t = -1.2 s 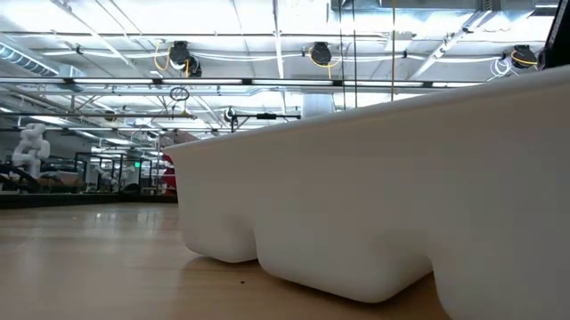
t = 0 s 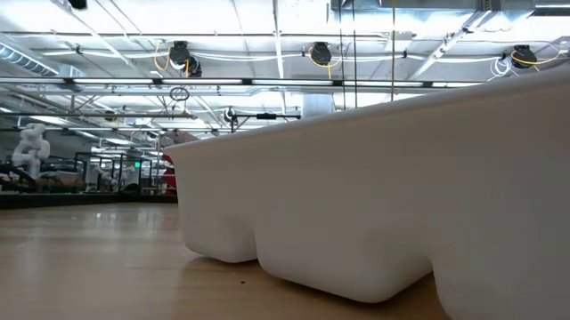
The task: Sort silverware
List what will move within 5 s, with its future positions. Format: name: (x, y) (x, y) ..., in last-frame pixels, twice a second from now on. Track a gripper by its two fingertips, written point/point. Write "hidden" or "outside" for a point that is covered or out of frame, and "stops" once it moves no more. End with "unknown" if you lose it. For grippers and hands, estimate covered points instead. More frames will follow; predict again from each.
robot's left gripper: outside (132, 3)/outside (142, 53)/(139, 41) (140, 36)/(135, 22) (130, 0)/outside outside (136, 39)/(129, 25) (139, 36)/(135, 25) (145, 56)/(145, 47) (153, 89)/(153, 80) (150, 46)/(147, 38)
robot's right gripper: outside outside outside/(501, 21) outside outside outside outside outside (479, 13)/(460, 31) (480, 59)/(459, 69) (539, 32)/(497, 50)

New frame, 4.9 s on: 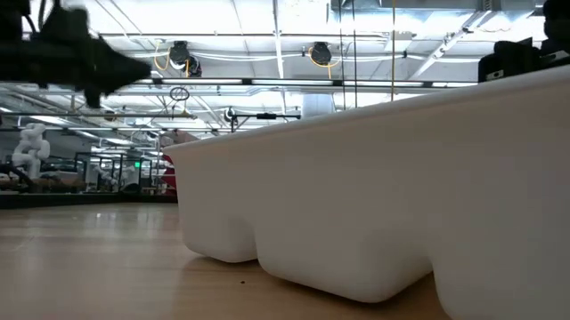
robot's left gripper: (152, 77)/(153, 70) (97, 37)/(76, 25) (133, 72)/(122, 62) stops
robot's right gripper: (546, 28)/(502, 47) (531, 39)/(491, 55) (529, 57)/(490, 71) (523, 59)/(486, 75) (522, 57)/(486, 76) outside outside stops

